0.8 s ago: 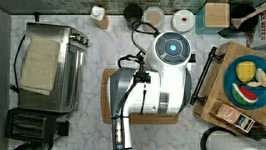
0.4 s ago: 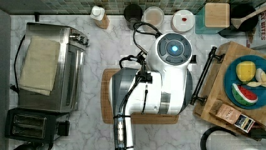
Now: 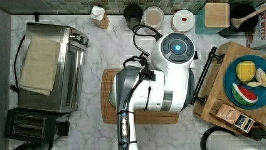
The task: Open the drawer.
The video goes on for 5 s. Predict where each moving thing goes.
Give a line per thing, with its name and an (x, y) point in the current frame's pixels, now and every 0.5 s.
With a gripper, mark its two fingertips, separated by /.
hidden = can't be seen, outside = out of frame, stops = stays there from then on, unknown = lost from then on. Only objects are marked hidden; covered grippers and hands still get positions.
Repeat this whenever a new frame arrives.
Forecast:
wooden drawer with black handle: (217, 82) (217, 82) (217, 82) (217, 82) (217, 82) (217, 82) (217, 82) (217, 82) (217, 82) (217, 82) (210, 79)
gripper: (164, 75)/(146, 62) (177, 67)/(157, 59) (193, 72)/(174, 65) (207, 76)/(189, 69) (211, 77)/(193, 71) (209, 76)/(192, 69) (209, 74)/(192, 67) (209, 74)/(193, 67) (207, 74)/(190, 68) (204, 74)/(189, 67) (199, 74)/(185, 64)

